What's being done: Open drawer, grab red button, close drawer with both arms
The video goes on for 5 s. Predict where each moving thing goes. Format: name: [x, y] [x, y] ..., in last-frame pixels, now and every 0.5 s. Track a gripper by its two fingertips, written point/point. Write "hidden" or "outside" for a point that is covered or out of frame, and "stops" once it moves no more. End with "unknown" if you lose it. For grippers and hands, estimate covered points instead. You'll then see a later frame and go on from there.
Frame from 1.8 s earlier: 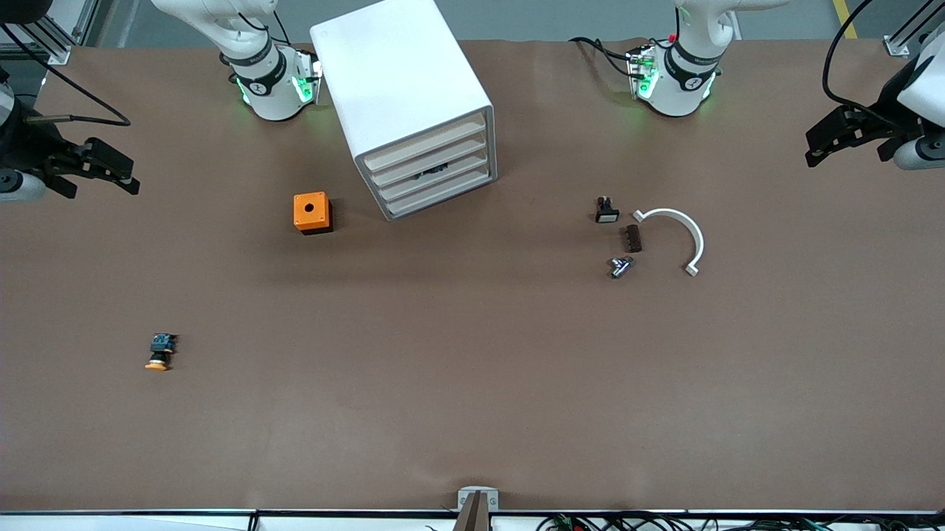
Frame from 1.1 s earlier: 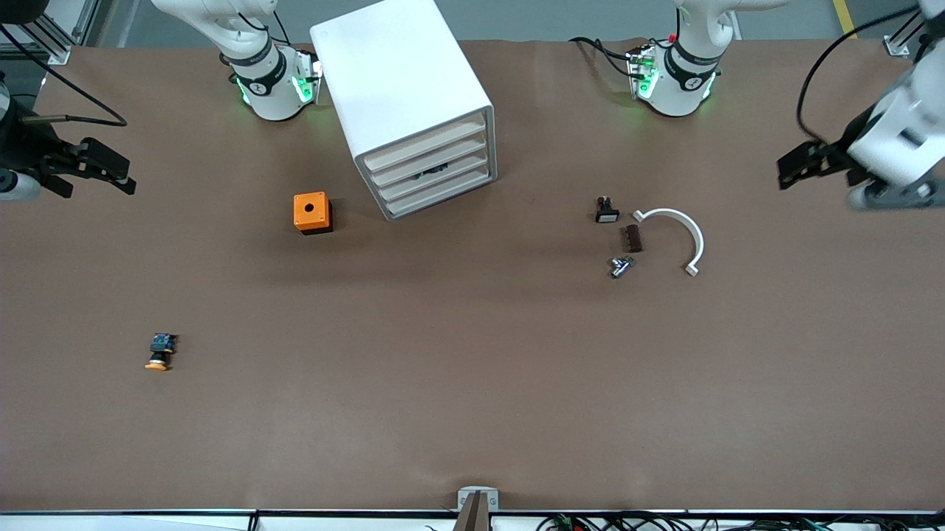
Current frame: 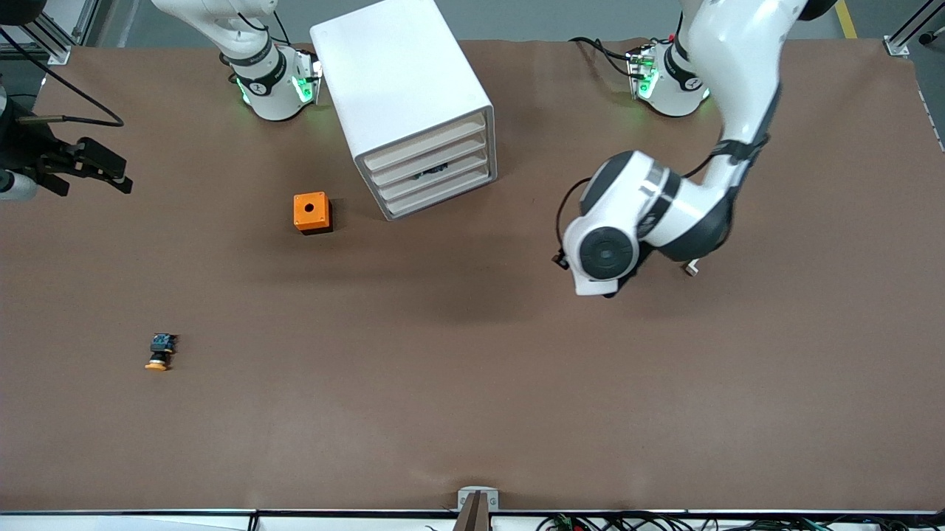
white drawer: [413, 131] [413, 131] [413, 131] [413, 131] [416, 136] [426, 157] [435, 177] [439, 184] stops
robot's left gripper: [565, 247]/[592, 212] [499, 212]/[504, 173] [467, 190]/[464, 170] [453, 175]/[448, 157] [445, 159]/[444, 154] [464, 202]/[463, 197] [468, 232]/[466, 219] [514, 285]/[507, 247] [546, 318]/[548, 273] [540, 315]/[569, 281] [495, 299]/[528, 275]
robot's right gripper: [71, 191]/[129, 188] [65, 193]/[123, 191] [88, 240]/[141, 240] [89, 248]/[140, 254] [137, 234]/[183, 254] [221, 221]/[260, 252] [336, 190]/[367, 226] [406, 182]/[430, 216] [433, 183]/[454, 217] [439, 180]/[459, 213] [449, 187]/[458, 204]

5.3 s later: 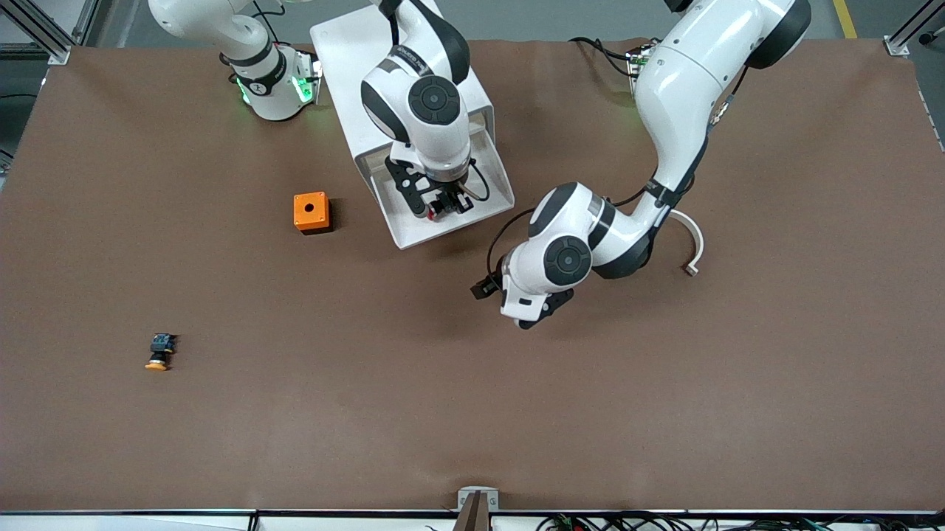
red push button: [443, 204] [352, 254] [262, 304] [228, 327] [217, 335] [217, 340] [218, 346] stops
white drawer: [439, 184] [430, 167] [421, 149] [414, 132] stops
robot's left gripper: [480, 286]/[513, 264] [450, 255]/[480, 229] [429, 214]/[459, 189] [420, 188]/[449, 163] [428, 201]/[456, 174] [524, 286]/[550, 250] [654, 310]/[684, 273] [747, 282]/[792, 252] [800, 216]/[859, 198] [825, 173]/[891, 161] [803, 155]/[866, 147]
robot's right gripper: [448, 190]/[457, 205] [384, 216]/[399, 230] [263, 286]/[281, 294] [226, 311]/[244, 315] [214, 322]/[231, 324] [213, 328]/[230, 330] [210, 334]/[230, 337] [185, 334]/[224, 339] [125, 290]/[173, 295] [105, 248]/[161, 250] [94, 236]/[151, 235]

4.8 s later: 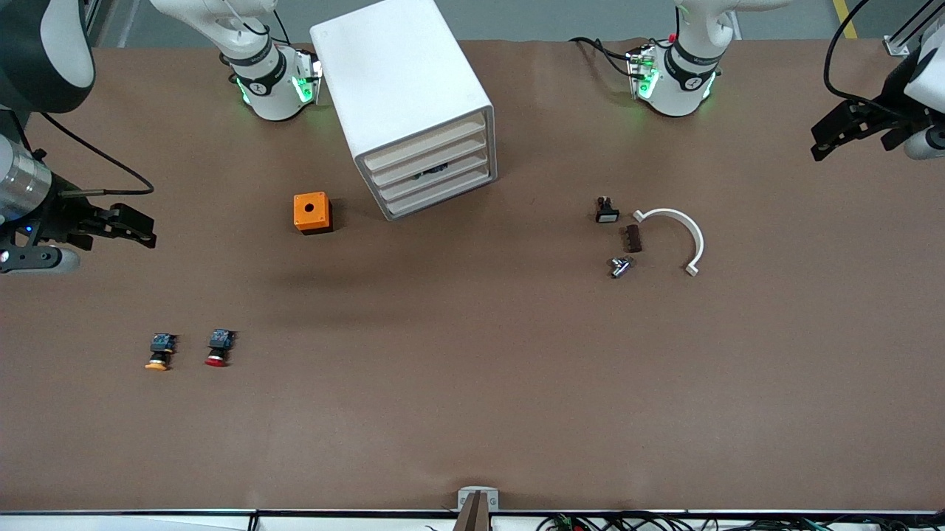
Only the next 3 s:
robot's left gripper: [815, 156]/[879, 146] [789, 154]/[852, 148] [789, 154]/[851, 148] [785, 156]/[847, 149] [787, 161]/[849, 155] [796, 173]/[859, 166] [796, 174]/[860, 167]
robot's right gripper: [94, 244]/[152, 241] [78, 235]/[137, 234] [76, 225]/[135, 224] [75, 224]/[136, 220] [72, 207]/[133, 204] [68, 194]/[127, 193] [86, 193]/[145, 189]

